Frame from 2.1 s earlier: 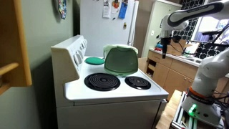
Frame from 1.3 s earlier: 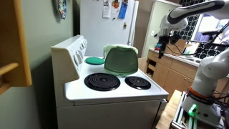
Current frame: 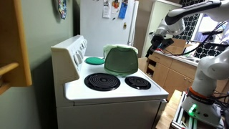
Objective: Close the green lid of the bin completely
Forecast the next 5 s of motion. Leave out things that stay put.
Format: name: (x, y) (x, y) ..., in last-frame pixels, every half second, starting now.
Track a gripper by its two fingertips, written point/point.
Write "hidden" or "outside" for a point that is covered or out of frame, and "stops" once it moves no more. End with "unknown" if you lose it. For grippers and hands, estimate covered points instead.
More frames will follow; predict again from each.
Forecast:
gripper: (147, 57)/(150, 55) (146, 58)/(150, 55) (142, 59)/(144, 58) (139, 60)/(141, 60) (138, 61)/(140, 61) (137, 62)/(139, 62) (136, 63)/(137, 64) (136, 64)/(137, 64) (138, 64)/(138, 64) (140, 61)/(140, 60) (140, 60)/(140, 60)

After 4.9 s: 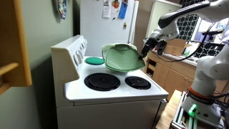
green bin lid: (124, 59) (124, 56) (123, 52) (122, 48) (121, 44) (120, 40) (120, 36) (119, 31) stops
gripper: (140, 60)/(140, 60) (140, 61)/(140, 60) (140, 58)/(139, 56) (138, 53)/(138, 52) (137, 50)/(136, 48) (137, 49)/(136, 47) (136, 45)/(135, 43) (133, 42)/(132, 41) (131, 44)/(130, 43) (131, 43)/(130, 43) (129, 47)/(128, 46)

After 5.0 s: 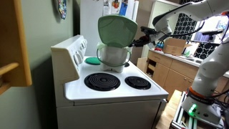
green bin lid: (117, 31) (112, 55) (111, 60) stops
gripper: (129, 47)/(128, 46) (129, 47)/(128, 47) (129, 47)/(128, 46) (133, 50)/(128, 44) (134, 53)/(128, 44) (134, 53)/(128, 44) (136, 56)/(130, 48) (134, 57)/(130, 51) (132, 58)/(130, 55) (132, 59)/(130, 56) (131, 60)/(129, 57)

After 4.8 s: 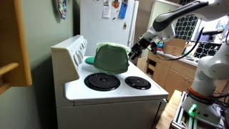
green bin lid: (111, 60) (111, 60) (111, 60) (111, 60) (111, 59) (114, 56) (114, 54) (114, 52) (114, 51) (114, 46) (113, 39)
white bin with green handle: (113, 57) (113, 57) (113, 57) (113, 57) (113, 57) (115, 56) (116, 56) stops
gripper: (132, 60)/(129, 57) (130, 59)/(127, 57) (128, 61)/(126, 61) (126, 64)/(125, 63) (126, 63)/(126, 63) (130, 59)/(130, 58) (131, 55)/(131, 54) (132, 54)/(131, 53) (132, 53)/(131, 52) (133, 47)/(132, 46) (130, 40)/(129, 39)

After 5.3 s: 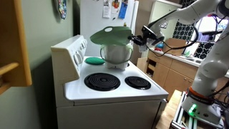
green bin lid: (112, 36) (112, 35) (112, 34) (111, 31) (111, 32) (112, 33) (112, 35) (113, 38) (113, 40) (114, 41) (115, 39)
white bin with green handle: (117, 55) (117, 55) (117, 55) (115, 54) (112, 54) (112, 54) (112, 54) (112, 54) (112, 54) stops
gripper: (129, 39)/(128, 38) (128, 37)/(128, 36) (128, 37)/(127, 36) (126, 32)/(125, 32) (123, 37)/(122, 37) (122, 37)/(122, 37) (122, 39)/(122, 40) (123, 39)/(122, 40) (124, 38)/(123, 41) (126, 38)/(124, 41) (130, 36)/(128, 37)

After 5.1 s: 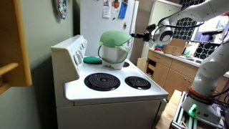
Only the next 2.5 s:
green bin lid: (115, 39) (115, 42) (115, 45) stops
gripper: (131, 35)/(129, 36) (134, 35)/(132, 34) (139, 39)/(135, 34) (145, 42)/(140, 34) (147, 41)/(143, 32) (147, 41)/(143, 32)

